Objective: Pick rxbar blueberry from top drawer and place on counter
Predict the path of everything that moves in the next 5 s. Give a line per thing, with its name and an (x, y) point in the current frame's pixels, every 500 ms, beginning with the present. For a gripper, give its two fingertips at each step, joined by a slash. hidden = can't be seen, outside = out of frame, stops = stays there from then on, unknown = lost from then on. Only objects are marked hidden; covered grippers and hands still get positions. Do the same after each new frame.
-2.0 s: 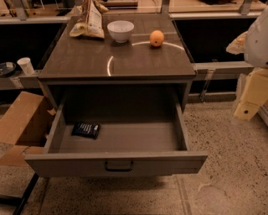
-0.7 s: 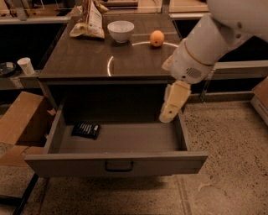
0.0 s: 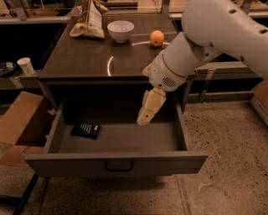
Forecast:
robot gripper with tan fingers: (142, 125)/(142, 115) (134, 127)/(134, 117) (121, 129)/(121, 119) (113, 133)/(113, 122) (105, 138)/(106, 127) (93, 136)/(94, 125) (71, 135)/(72, 123) (77, 142)/(78, 129) (82, 149)/(83, 135) (83, 147)/(86, 125) (84, 147)/(88, 122)

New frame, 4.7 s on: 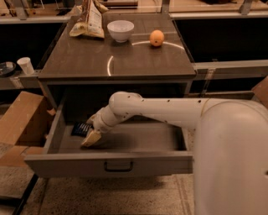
dark blue RXBAR: (86, 130) (86, 130) (86, 131) (86, 131) (86, 133) (86, 135) (95, 132) (105, 126) (107, 121) (110, 115) (110, 106)
robot gripper with tan fingers: (83, 146)/(88, 122) (84, 147)/(89, 121) (85, 149)/(90, 120) (85, 147)/(90, 122) (86, 144)/(89, 126) (87, 143)/(90, 128) (96, 139)/(98, 124) (106, 134)/(107, 119) (108, 128)/(109, 113) (111, 123)/(111, 107) (111, 115)/(111, 97)

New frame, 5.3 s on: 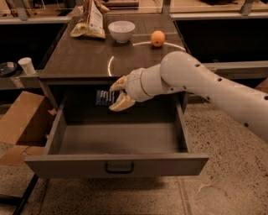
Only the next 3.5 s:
dark blue RXBAR: (109, 98) (109, 89) (108, 79) (107, 68) (107, 59) (109, 51) (111, 46) (116, 55)
robot gripper with tan fingers: (110, 109)/(111, 90) (109, 100)/(111, 81) (108, 90)/(109, 71) (107, 79)/(109, 61) (108, 69)/(111, 52) (109, 60)/(113, 45) (111, 55)/(116, 40) (111, 56)/(119, 37)

